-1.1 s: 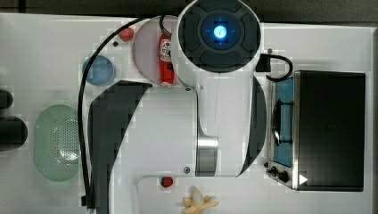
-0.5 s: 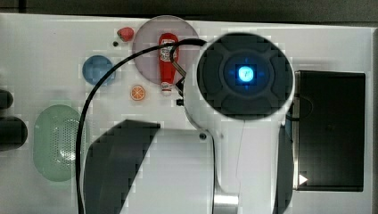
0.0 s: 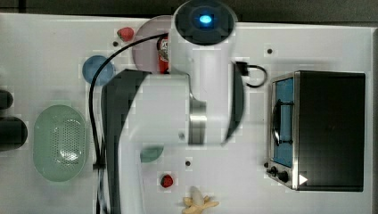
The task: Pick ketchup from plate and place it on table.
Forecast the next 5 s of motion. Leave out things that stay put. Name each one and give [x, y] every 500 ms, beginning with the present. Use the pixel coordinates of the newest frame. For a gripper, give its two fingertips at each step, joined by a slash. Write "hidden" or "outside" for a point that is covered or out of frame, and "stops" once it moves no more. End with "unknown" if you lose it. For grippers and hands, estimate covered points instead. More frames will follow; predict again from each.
red ketchup bottle: [168, 61] hidden hidden hidden hidden [169, 55] [169, 54] hidden hidden [214, 97] hidden
gripper: [204, 113]/[177, 90] [185, 98]/[158, 86] [183, 78]/[157, 72] [185, 72]/[160, 68] [182, 68]/[159, 66] [180, 62]/[163, 61] [180, 60]/[163, 59] [180, 55]/[160, 50] [205, 59]/[182, 52] [218, 107]/[198, 100] [210, 135]/[193, 129]

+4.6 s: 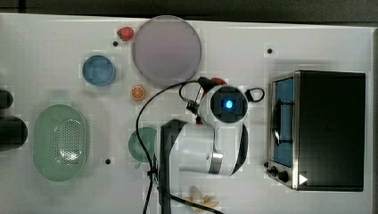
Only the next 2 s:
gripper: [217, 118]/[199, 111] [207, 138]/[190, 132] [212, 136]/[189, 127] [216, 111]/[191, 94] [216, 103]/[186, 74]

